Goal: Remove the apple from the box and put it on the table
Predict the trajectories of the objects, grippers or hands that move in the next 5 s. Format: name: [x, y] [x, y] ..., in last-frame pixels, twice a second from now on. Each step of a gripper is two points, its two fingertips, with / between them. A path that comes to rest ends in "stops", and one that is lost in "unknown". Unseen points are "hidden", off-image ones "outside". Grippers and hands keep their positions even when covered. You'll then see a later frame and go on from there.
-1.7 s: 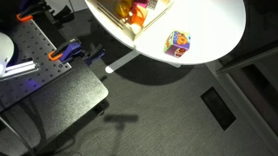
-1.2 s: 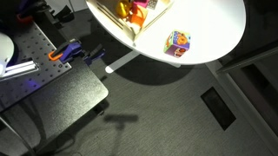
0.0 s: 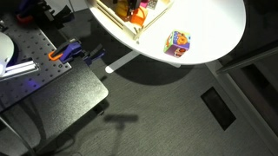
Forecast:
yellow toy apple: [123, 9] [124, 5] [125, 2] [133, 4] [144, 10] [154, 16] [159, 23] [161, 28] [165, 26] stops
black robot gripper: [129, 17]/[115, 3] [129, 12]/[118, 2] [129, 7]/[121, 0] [137, 9]/[130, 1] [148, 16]/[141, 4] [157, 22]/[150, 10] [162, 28]/[155, 16] [165, 31]/[157, 16] [165, 28]/[155, 13] [159, 22]/[149, 6] outside

